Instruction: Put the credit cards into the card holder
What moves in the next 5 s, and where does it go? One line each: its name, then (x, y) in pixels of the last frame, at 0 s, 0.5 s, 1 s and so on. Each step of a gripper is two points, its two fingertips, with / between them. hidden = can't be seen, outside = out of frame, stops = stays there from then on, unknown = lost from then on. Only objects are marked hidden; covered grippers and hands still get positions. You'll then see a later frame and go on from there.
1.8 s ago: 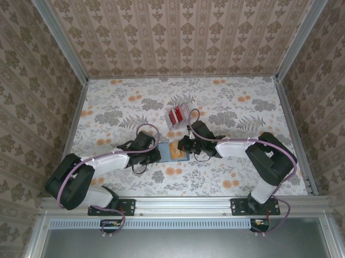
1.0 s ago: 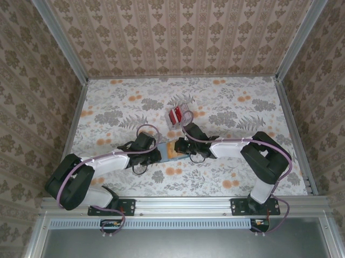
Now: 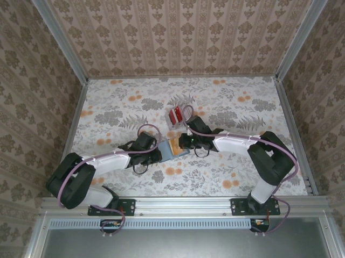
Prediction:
blue card holder: (172, 149) (172, 149) (172, 150) (171, 150) (170, 151) (170, 150) (170, 150) (172, 150) (172, 147) (165, 148) (163, 148)
orange credit card: (179, 145) (177, 146) (175, 147) (170, 149) (168, 151) (169, 150) (170, 150) (172, 149) (173, 145) hidden hidden
robot's left gripper: (158, 158)/(159, 157) (158, 158)/(159, 157) (158, 158)/(159, 157) (158, 158)/(159, 157) (149, 153)/(152, 152) (143, 157)/(151, 154) (148, 153)/(158, 150) (154, 154)/(154, 154) (163, 140)/(163, 140) (173, 142)/(173, 142) (172, 149)/(178, 149)
robot's right gripper: (180, 143)/(180, 143) (176, 144)/(176, 144) (173, 146)/(173, 146) (169, 148)/(169, 148) (167, 150)/(170, 149) (188, 142)/(194, 142) (188, 146)/(194, 146) (187, 146)/(193, 146) (180, 146)/(186, 146) (173, 148)/(178, 148) (182, 149)/(187, 150)

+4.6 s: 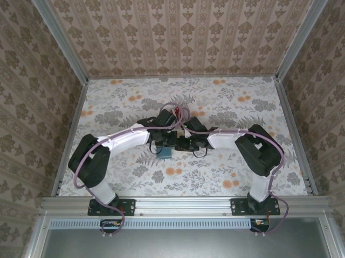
blue card holder: (164, 148) (163, 148) (161, 148) (161, 147) (161, 147) (165, 145) (174, 143) (173, 147) (171, 152) stops
robot's left gripper: (173, 144)/(174, 144) (171, 148)/(179, 148) (164, 137)/(176, 137) (150, 152)/(159, 150) (153, 153)/(157, 152) (156, 151)/(157, 150) (143, 153)/(147, 151) (136, 154)/(139, 153) (134, 155)/(138, 153) (156, 135)/(160, 134) (164, 144)/(166, 144)
robot's right gripper: (176, 148)/(180, 148) (183, 149)/(188, 150) (183, 149)/(188, 150) (167, 142)/(175, 143) (160, 145)/(168, 146) (160, 142)/(163, 143) (169, 142)/(172, 141) (168, 148)/(169, 146) (167, 156)/(174, 147) (189, 166)/(193, 164) (181, 164)/(183, 164)

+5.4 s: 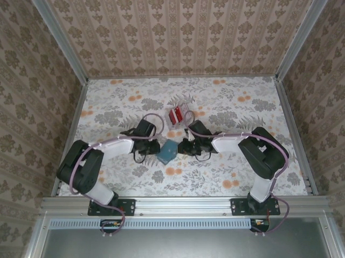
robot's left gripper: (155, 150)/(158, 150) (159, 160)/(162, 160) (155, 154)/(158, 154) (148, 154)/(151, 153) (148, 155)/(151, 154) (148, 156)/(151, 155) (150, 158)/(153, 157) (157, 154)/(160, 153) (159, 153)/(161, 153) stops
robot's right gripper: (178, 151)/(180, 152) (180, 141)/(184, 141) (180, 142)/(186, 140) (176, 144)/(181, 142) (175, 146)/(179, 144) (177, 146)/(179, 144) (177, 146)/(177, 146) (174, 150)/(174, 150) stops

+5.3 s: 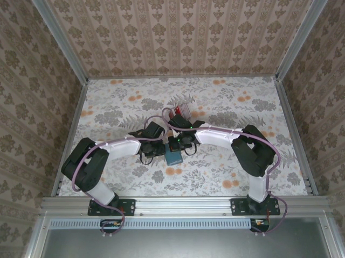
blue card holder: (173, 154) (173, 154) (173, 154) (173, 154) (173, 154) (172, 156) (176, 159) (181, 162) stops
robot's left gripper: (160, 152)/(162, 152) (160, 152)/(162, 152) (160, 152)/(162, 152) (160, 152)/(162, 152) (160, 152)/(162, 152) (160, 152)/(162, 152) (150, 141)/(154, 139) (118, 128)/(126, 124) (95, 130)/(108, 122) (90, 130)/(108, 123) (103, 126)/(121, 125)
robot's right gripper: (172, 149)/(172, 149) (171, 149)/(171, 149) (171, 150)/(171, 150) (170, 151)/(170, 151) (170, 150)/(170, 150) (169, 156)/(169, 156) (166, 158)/(173, 157) (189, 130)/(201, 127) (239, 125)/(260, 128) (236, 121)/(256, 123) (234, 118)/(253, 119)

